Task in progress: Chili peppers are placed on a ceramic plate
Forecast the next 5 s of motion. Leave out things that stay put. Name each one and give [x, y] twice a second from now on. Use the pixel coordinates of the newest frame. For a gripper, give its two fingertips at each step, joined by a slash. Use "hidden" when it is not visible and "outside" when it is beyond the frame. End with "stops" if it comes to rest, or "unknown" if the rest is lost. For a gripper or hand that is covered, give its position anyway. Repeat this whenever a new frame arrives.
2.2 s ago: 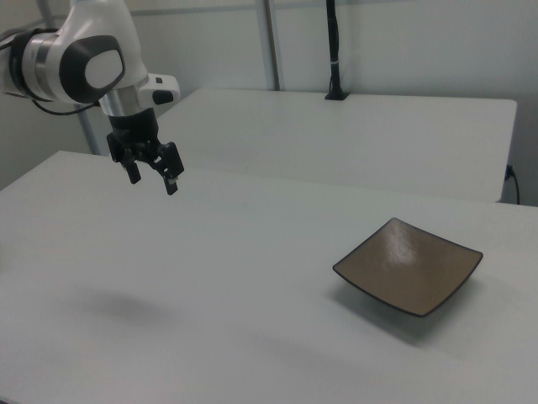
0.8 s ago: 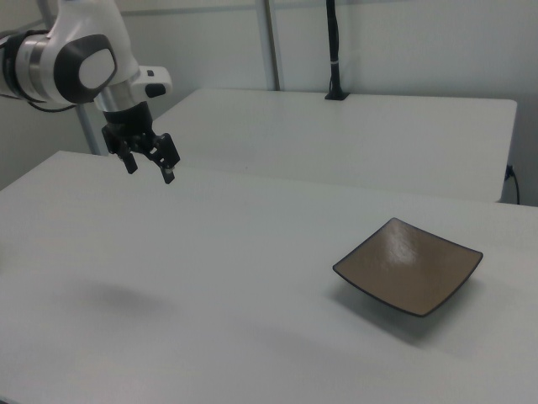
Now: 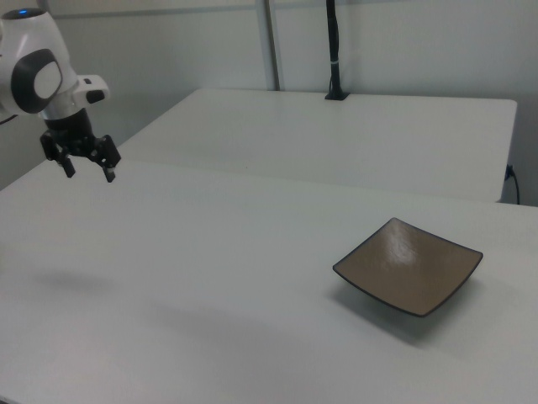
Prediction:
green chili pepper: hidden hidden hidden hidden hidden hidden hidden hidden [1, 235] [26, 225] [60, 211]
gripper: [110, 180]/[74, 175] [71, 187]/[33, 182] [40, 200]/[1, 196] [33, 210]/outside [17, 224]/outside [7, 243]/outside [2, 253]/outside outside outside [15, 227]/[2, 229] [50, 221]/[38, 224]

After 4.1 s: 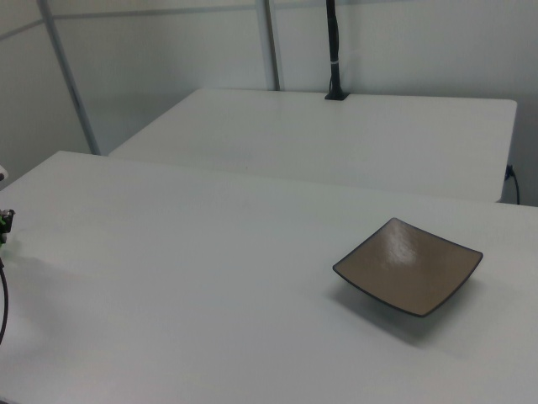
green chili pepper: [1, 235] [36, 221] [70, 207] [110, 195] [182, 190] [247, 194] [311, 199] [357, 214] [376, 244] [384, 259] [384, 259]
gripper: [1, 239]/outside [23, 227]/[10, 229] [63, 215]/[50, 219] [121, 195]/[108, 198] [193, 193]/[181, 195] [249, 195]/[237, 196] [319, 191]/[307, 189] [376, 220]/[364, 215] [396, 235]/[363, 219] [384, 239]/[349, 222] [328, 244]/[294, 226]

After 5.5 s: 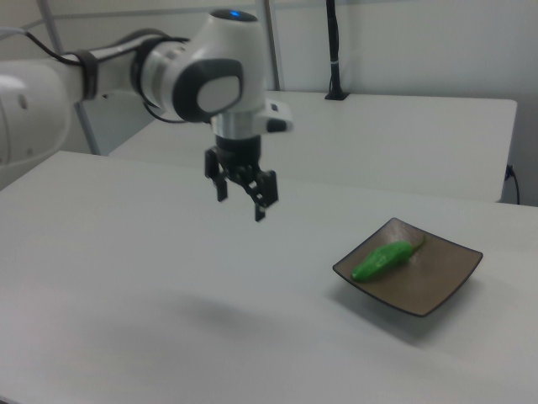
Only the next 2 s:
gripper: [261, 220]/[226, 202] [201, 182]/[168, 167] [174, 176]/[142, 164] [177, 182]/[145, 172] [179, 183]/[147, 174]

